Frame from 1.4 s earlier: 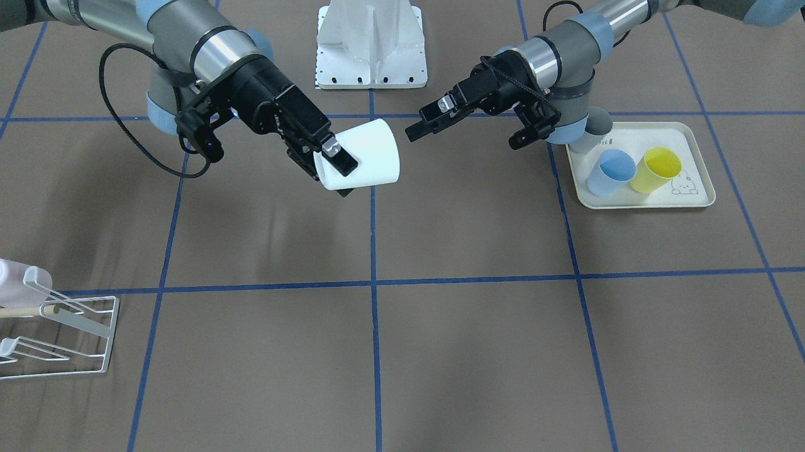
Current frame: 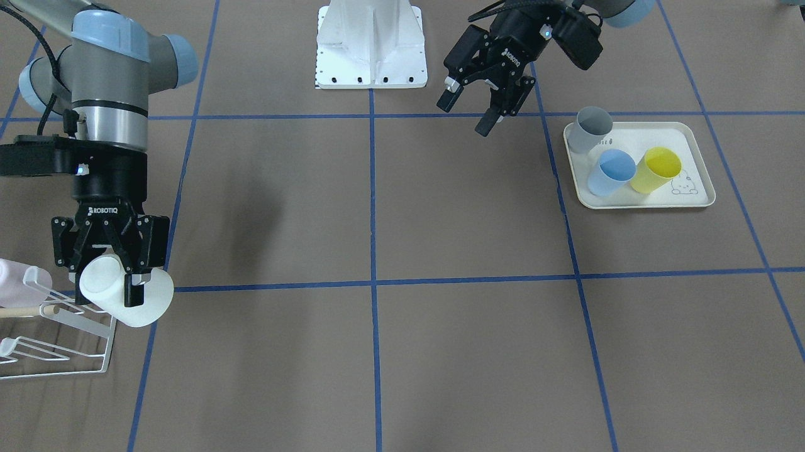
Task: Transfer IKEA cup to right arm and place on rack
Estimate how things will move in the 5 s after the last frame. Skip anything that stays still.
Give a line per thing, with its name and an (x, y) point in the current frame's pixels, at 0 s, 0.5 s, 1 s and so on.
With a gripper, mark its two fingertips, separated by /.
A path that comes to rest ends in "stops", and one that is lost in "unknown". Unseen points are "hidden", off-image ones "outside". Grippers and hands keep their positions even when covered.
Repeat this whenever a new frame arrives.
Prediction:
white cup: (127, 290) (95, 281) (62, 272) (34, 264) (32, 263) (30, 263) (27, 265) (24, 267) (26, 269) (32, 273) (43, 277)
robot's left gripper: (479, 135)/(445, 112) (519, 137)/(481, 121) (524, 139)/(487, 125) (523, 140)/(486, 125) (522, 139)/(485, 125) (521, 140)/(483, 125) (520, 142)/(483, 128) stops
robot's right gripper: (135, 306)/(91, 304) (39, 292)/outside (23, 285)/outside (46, 283)/outside (46, 279)/outside (40, 281)/outside (31, 285)/outside (33, 290)/outside (33, 293)/outside (43, 294)/outside (50, 291)/outside

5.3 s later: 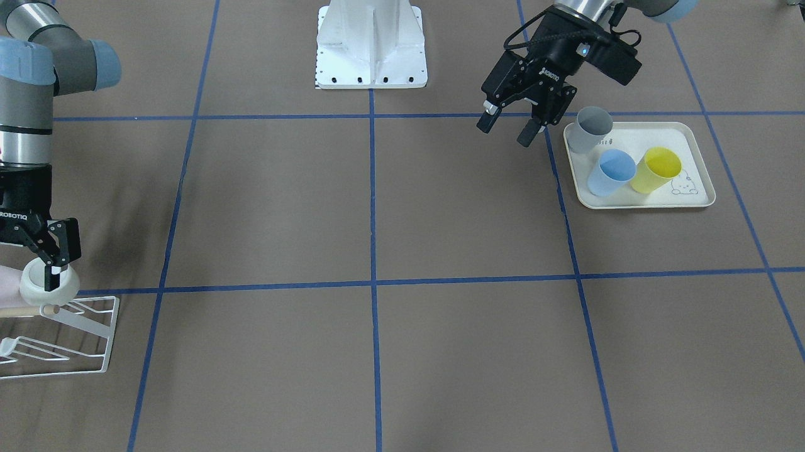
robot's left gripper: (521, 145)/(484, 132) (541, 147)/(504, 136) (644, 147)/(605, 140) (692, 124)/(655, 123) (696, 139)/(659, 139) (707, 157)/(670, 157) (713, 164)/(676, 165) (710, 166)/(674, 167) (701, 164)/(666, 165) (688, 165)/(661, 165) (675, 165)/(674, 165)
robot's right gripper: (53, 289)/outside (75, 275)/(21, 276) (108, 225)/(74, 238) (161, 183)/(146, 205) (231, 174)/(214, 195) (250, 177)/(232, 198) (251, 178)/(233, 199) (251, 179)/(232, 200) (250, 181)/(231, 201) stops

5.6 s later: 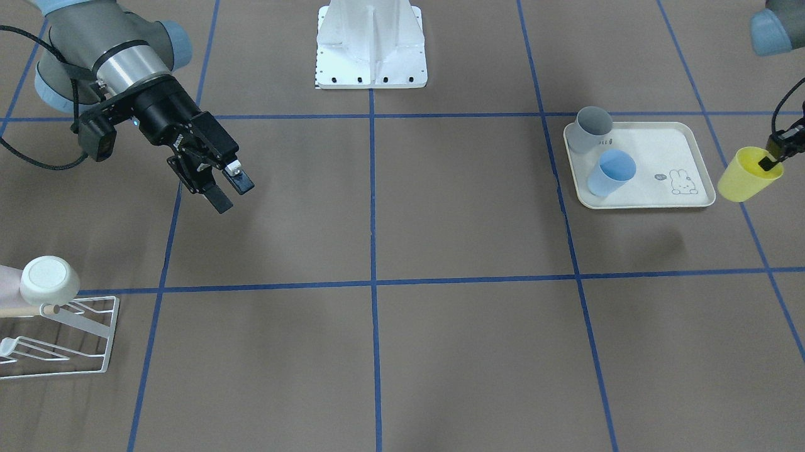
yellow cup: (748, 175) (724, 203) (699, 232) (637, 222) (561, 196) (506, 177) (483, 166) (467, 159) (455, 153) (448, 149) (443, 154)
robot's left gripper: (767, 167)/(766, 167) (792, 200)/(791, 200) (747, 224)/(747, 225) (626, 221)/(627, 221) (551, 195)/(551, 195) (501, 175)/(502, 174) (480, 165)/(480, 164) (469, 160)/(469, 159) (456, 154)/(456, 153) (447, 152)/(447, 151) (454, 158)/(462, 145)
robot's right gripper: (249, 193)/(229, 210) (276, 188)/(258, 206) (341, 188)/(325, 202) (383, 186)/(366, 198) (422, 178)/(402, 191) (450, 169)/(428, 183) (454, 166)/(431, 181) (455, 166)/(432, 181) (456, 165)/(433, 179) (456, 166)/(434, 180) (452, 173)/(436, 182)

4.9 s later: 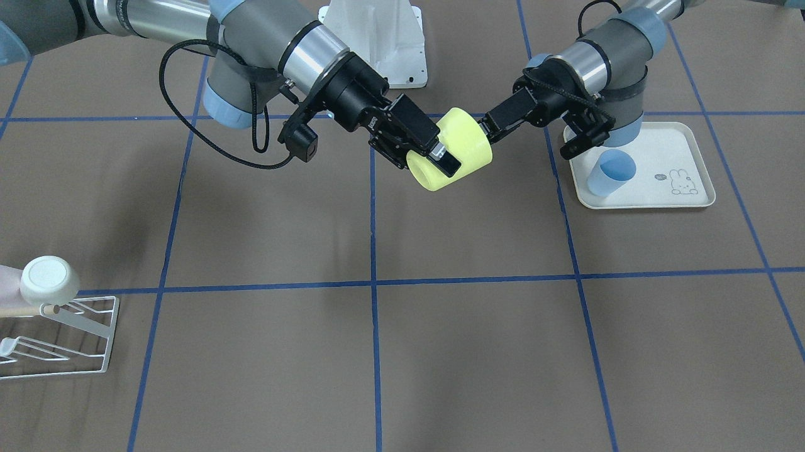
yellow cup: (449, 149) (408, 174) (259, 244) (110, 313) hidden hidden hidden hidden hidden hidden hidden
robot's left gripper: (450, 157)/(455, 149) (467, 161)/(479, 143) (495, 176)/(505, 158) (542, 204)/(534, 187) (583, 202)/(571, 186) (592, 202)/(579, 188) stops
robot's right gripper: (455, 172)/(439, 181) (425, 195)/(409, 205) (301, 283)/(284, 291) (89, 351)/(59, 350) outside outside outside outside outside outside outside

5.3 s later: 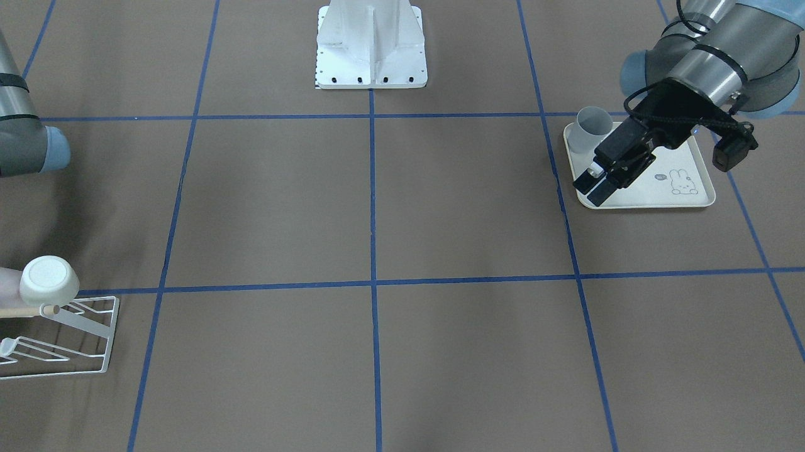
robot's left gripper: (591, 202)/(577, 190) (588, 198)/(574, 186) (602, 195)/(587, 183) (697, 190)/(682, 181) (723, 165)/(709, 164) (697, 126)/(678, 121) (723, 121)/(690, 114) (695, 107)/(658, 105) (647, 112)/(611, 113) (637, 124)/(601, 128) (629, 122)/(593, 126)
robot's right gripper: outside outside outside outside (28, 236)/(15, 251) (130, 212)/(117, 229) (157, 210)/(141, 227) (180, 199)/(164, 219) (200, 191)/(183, 212) (208, 190)/(191, 210) (211, 191)/(193, 210)

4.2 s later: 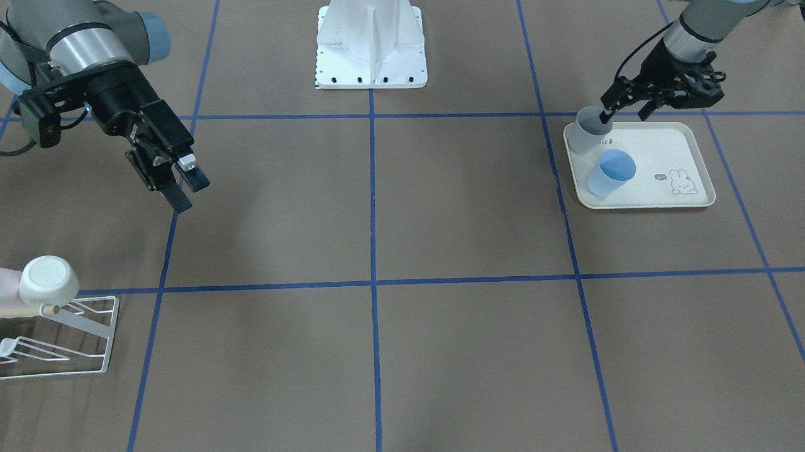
grey cup: (589, 129) (589, 129) (589, 129) (593, 120) (598, 106) (588, 113) (554, 149) (519, 168) (483, 158) (448, 142) (412, 127)
robot's left gripper: (640, 118)/(604, 120) (636, 124)/(600, 128) (626, 122)/(592, 126) (612, 127)/(599, 128) (611, 102)/(610, 102) (627, 93)/(626, 93) (585, 140)/(584, 140) (526, 163)/(526, 163) (493, 145)/(493, 145) (464, 137)/(464, 136) (410, 130)/(410, 130)
robot's right gripper: (204, 191)/(187, 211) (209, 190)/(192, 210) (211, 191)/(194, 210) (212, 195)/(194, 213) (212, 196)/(194, 214) (217, 197)/(201, 216) (241, 187)/(224, 206) (261, 165)/(253, 187) (287, 132)/(287, 159) (314, 115)/(313, 144) (339, 115)/(334, 141)

